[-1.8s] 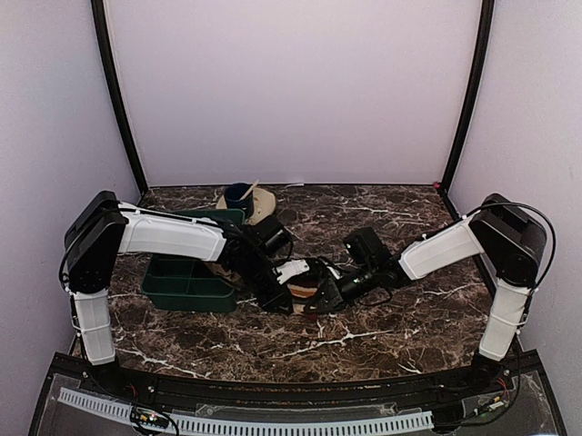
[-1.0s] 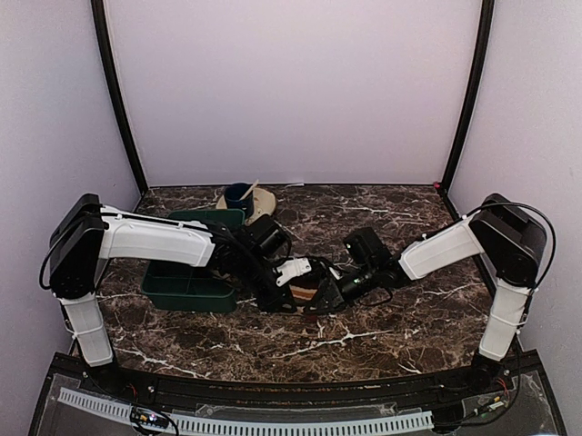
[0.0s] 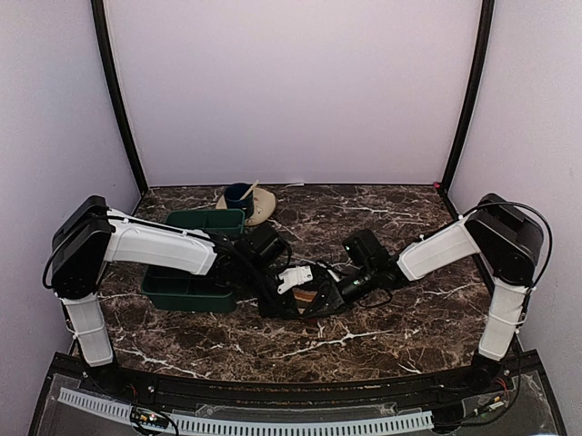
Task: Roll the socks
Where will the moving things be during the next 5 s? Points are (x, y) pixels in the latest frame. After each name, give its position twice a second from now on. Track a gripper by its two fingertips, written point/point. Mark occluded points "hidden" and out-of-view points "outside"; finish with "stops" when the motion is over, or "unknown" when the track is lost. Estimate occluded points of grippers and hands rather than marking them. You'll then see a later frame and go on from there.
robot's left gripper: (296, 307)/(298, 317) (294, 310)/(296, 318) (296, 318)/(296, 318) (298, 318)/(299, 318) (292, 317)/(292, 318) stops
robot's right gripper: (306, 314)/(306, 314) (307, 315)/(307, 315) (307, 316)/(307, 316) (312, 314)/(318, 315) (317, 314)/(324, 315) (334, 308)/(341, 307) (327, 316)/(336, 307) (307, 334)/(313, 319) (306, 339)/(309, 322) (308, 335)/(311, 318) (307, 328)/(310, 311)

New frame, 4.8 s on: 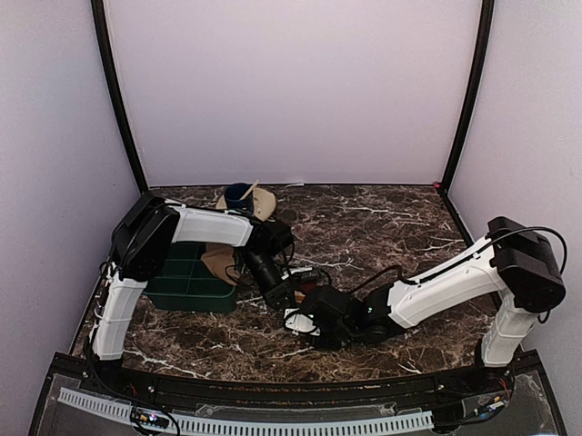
striped sock: (304, 302) (303, 302) (302, 301) (299, 301) (295, 306) (295, 313) (298, 319) (303, 322) (307, 323) stops
robot's left gripper: (294, 320)/(294, 320) (294, 320)/(294, 320) (293, 316)/(294, 317) (288, 303)/(291, 305) (286, 278)/(290, 281) (285, 281)/(289, 284) (287, 275)/(292, 279) (288, 278)/(293, 281) (289, 281)/(294, 285) (300, 270)/(303, 275) (289, 303)/(291, 310)
robot's right gripper: (308, 330)/(311, 313) (307, 324)/(309, 311) (307, 320)/(308, 317) (306, 321)/(306, 320) (302, 329)/(303, 328) (302, 334)/(302, 334) (305, 341)/(306, 340) (313, 342)/(313, 342) (317, 341)/(317, 341) stops

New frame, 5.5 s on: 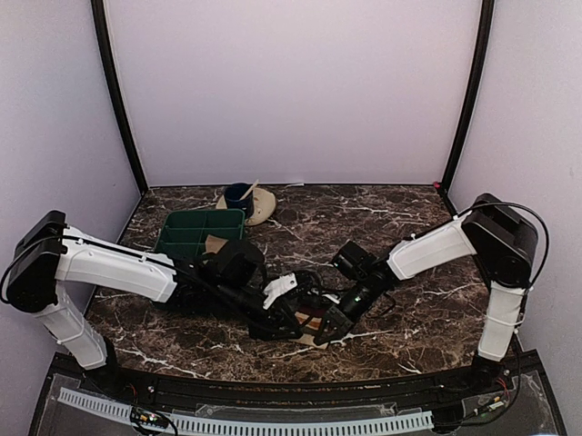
robot's left gripper: (298, 325)/(300, 335) (296, 332)/(298, 346) (297, 336)/(297, 350) (299, 337)/(299, 350) (301, 339)/(301, 345) (304, 341)/(304, 344) (306, 345)/(306, 348) (302, 342)/(302, 344) (300, 338)/(300, 340) stops
robot's right gripper: (317, 343)/(317, 343) (317, 344)/(317, 344) (317, 344)/(317, 344) (317, 345)/(317, 345) (317, 345)/(317, 345) (318, 346)/(320, 345) (324, 341)/(327, 340) (330, 326)/(335, 325) (346, 314)/(352, 311) (342, 314)/(349, 306) (325, 341)/(331, 329)

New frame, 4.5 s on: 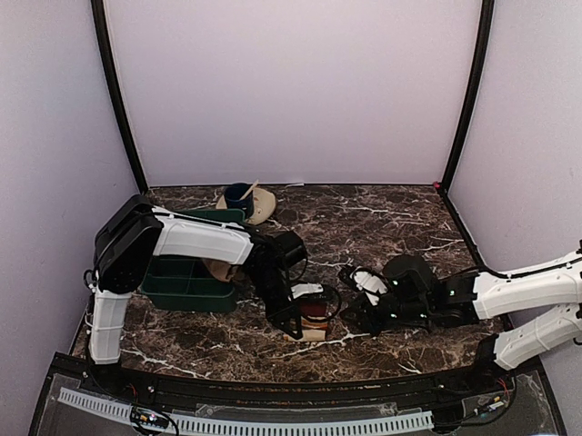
striped sock: (310, 322) (310, 322) (310, 322) (310, 322) (310, 322) (310, 321) (309, 320) (306, 318) (298, 317) stops
robot's left gripper: (299, 336)/(299, 337) (298, 335)/(299, 336) (299, 336)/(299, 337) (299, 336)/(299, 337) (299, 337)/(299, 338) (299, 337)/(299, 338) (299, 337)/(299, 338) (295, 335)/(297, 337) (289, 318)/(293, 323) (284, 306)/(289, 312) (282, 295)/(288, 302)
robot's right gripper: (341, 315)/(348, 307) (323, 342)/(329, 330) (315, 346)/(321, 331) (314, 348)/(319, 333) (314, 348)/(318, 334) (311, 345)/(315, 327) (314, 339)/(316, 330) (309, 336)/(310, 332) (303, 333)/(304, 331) stops

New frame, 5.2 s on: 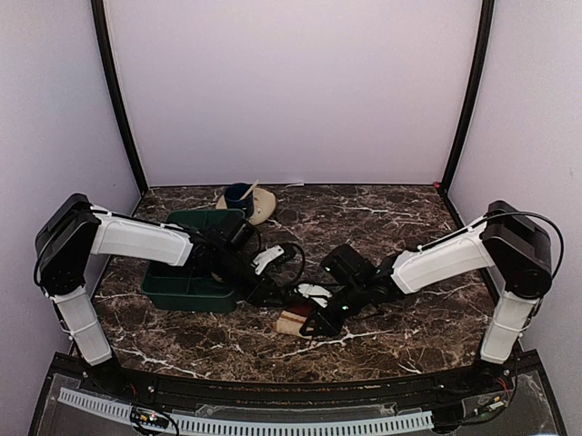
striped sock: (296, 319) (297, 319) (298, 320) (299, 322) (299, 322) (301, 322) (303, 322) (306, 323) (309, 324) stops
robot's left gripper: (280, 296)/(286, 305) (282, 312)/(287, 323) (289, 318)/(292, 333) (289, 320)/(291, 337) (290, 327)/(291, 339) (291, 336)/(292, 339) (295, 336)/(295, 339) (296, 333)/(296, 335) (298, 334)/(298, 336) stops
robot's right gripper: (304, 334)/(304, 333) (305, 335)/(305, 334) (306, 336)/(306, 335) (307, 337)/(307, 337) (307, 338)/(308, 337) (308, 339)/(308, 338) (310, 340)/(313, 337) (316, 336)/(320, 332) (322, 332)/(328, 327) (337, 322)/(346, 315) (338, 321)/(349, 311)

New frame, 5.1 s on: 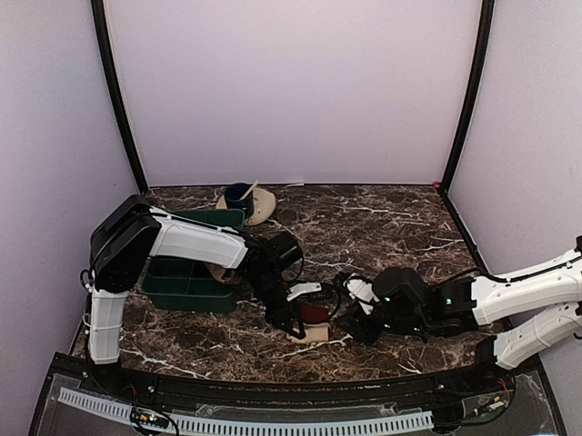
robot's left gripper: (302, 336)/(302, 338) (303, 337)/(303, 338) (303, 338)/(303, 339) (302, 338)/(303, 339) (302, 338)/(302, 338) (301, 334)/(302, 336) (295, 325)/(298, 329) (287, 312)/(290, 318) (281, 299)/(285, 306) (280, 292)/(285, 299) (286, 300)/(290, 311)
robot's right gripper: (336, 322)/(347, 311) (319, 344)/(330, 326) (313, 350)/(321, 329) (315, 350)/(320, 331) (316, 343)/(319, 333) (316, 339)/(317, 337) (313, 337)/(314, 335) (312, 336)/(313, 334) stops

